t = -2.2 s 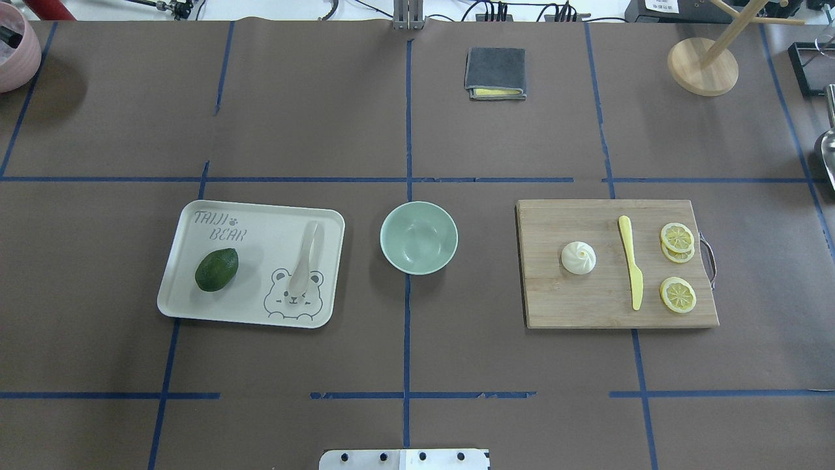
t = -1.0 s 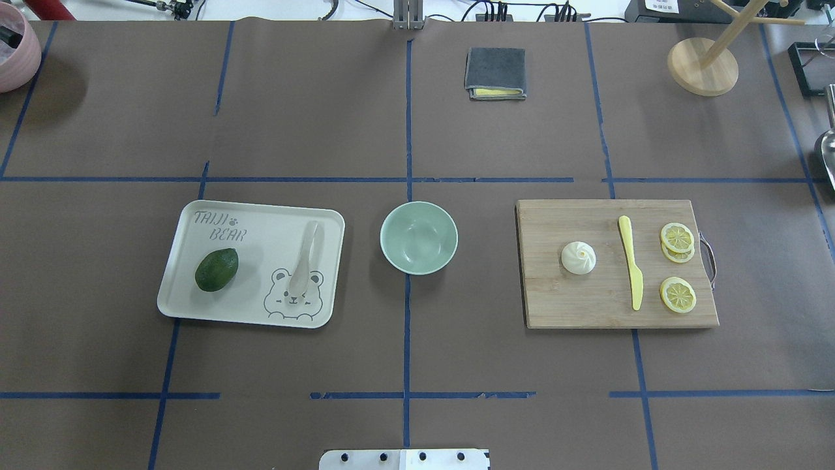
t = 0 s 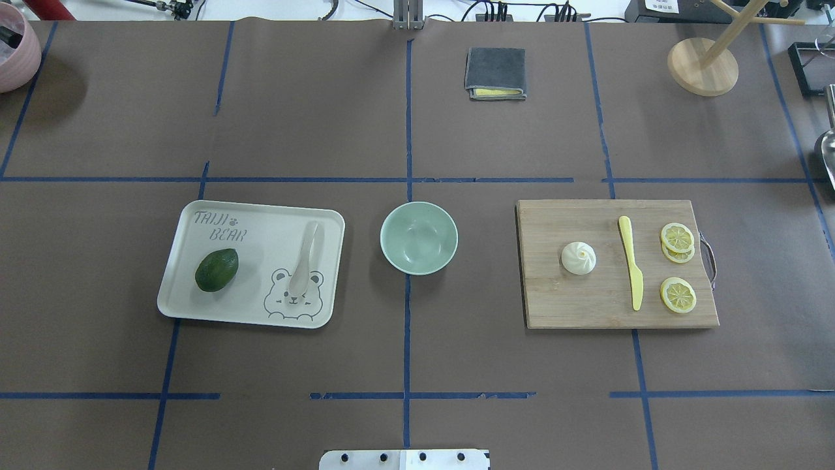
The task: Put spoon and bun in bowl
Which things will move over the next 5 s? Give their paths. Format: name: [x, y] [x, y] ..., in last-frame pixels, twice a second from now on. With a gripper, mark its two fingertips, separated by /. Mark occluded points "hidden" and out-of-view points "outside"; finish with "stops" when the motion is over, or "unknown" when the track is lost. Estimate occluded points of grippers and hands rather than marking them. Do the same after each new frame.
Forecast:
white soup spoon: [304, 261] [304, 261] [304, 261] [304, 261] [304, 261] [304, 261] [304, 261] [302, 256] [362, 238] [411, 223] [416, 224]
robot's left gripper: outside [98, 181]/[135, 195] [234, 216]/[278, 226] [283, 244]/[326, 255] [288, 243]/[322, 252] [295, 242]/[321, 249] [305, 244]/[315, 247] [307, 241]/[316, 243] [357, 220]/[365, 222] [423, 207]/[432, 209] [427, 213]/[449, 218]

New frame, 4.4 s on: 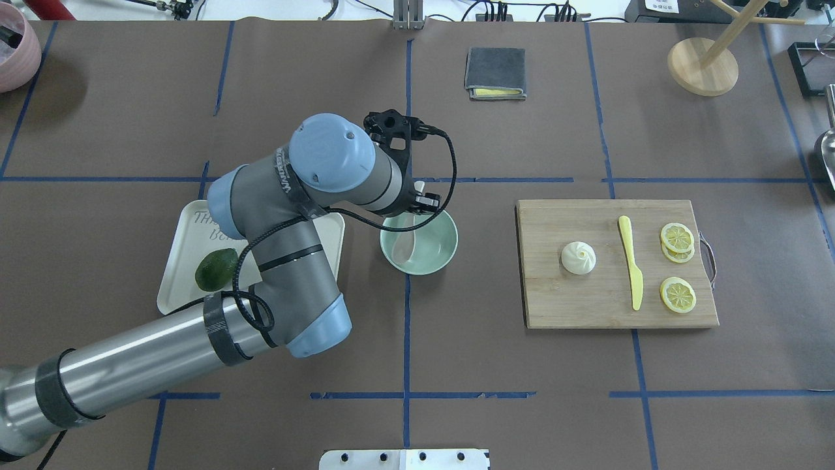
white steamed bun: [578, 257] [578, 257] [578, 257] [578, 257] [578, 257] [578, 257] [578, 257] [577, 256] [578, 248] [539, 233] [465, 215]
robot's left gripper: [411, 206]/[420, 208] [432, 212]/[443, 214] [400, 206]/[440, 216] [303, 172]/[342, 190] [180, 142]/[219, 167] [120, 148]/[158, 174] [116, 149]/[155, 176] [115, 148]/[155, 176] [113, 147]/[153, 176] [107, 148]/[148, 177] [82, 141]/[123, 171]
robot's right gripper: outside outside outside [745, 207]/[786, 209] [615, 225]/[661, 228] [563, 248]/[610, 253] [553, 257]/[599, 261] [561, 257]/[593, 260] [574, 252]/[581, 252] [549, 222]/[554, 223] [461, 203]/[465, 204]

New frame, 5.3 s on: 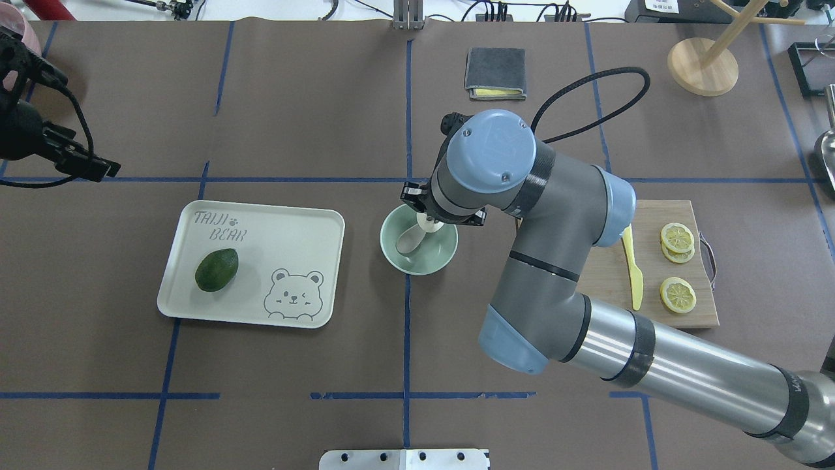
white steamed bun: [432, 217] [427, 241] [423, 257] stops
robot's left gripper: [75, 139]/[116, 170] [74, 139]/[115, 170] [55, 132]/[97, 163] outside outside outside outside outside outside outside outside
robot's right gripper: [430, 214]/[435, 216] [409, 221]/[447, 233] [463, 205]/[513, 221] [616, 189]/[669, 196] [746, 193]/[796, 189] outside outside outside outside outside outside

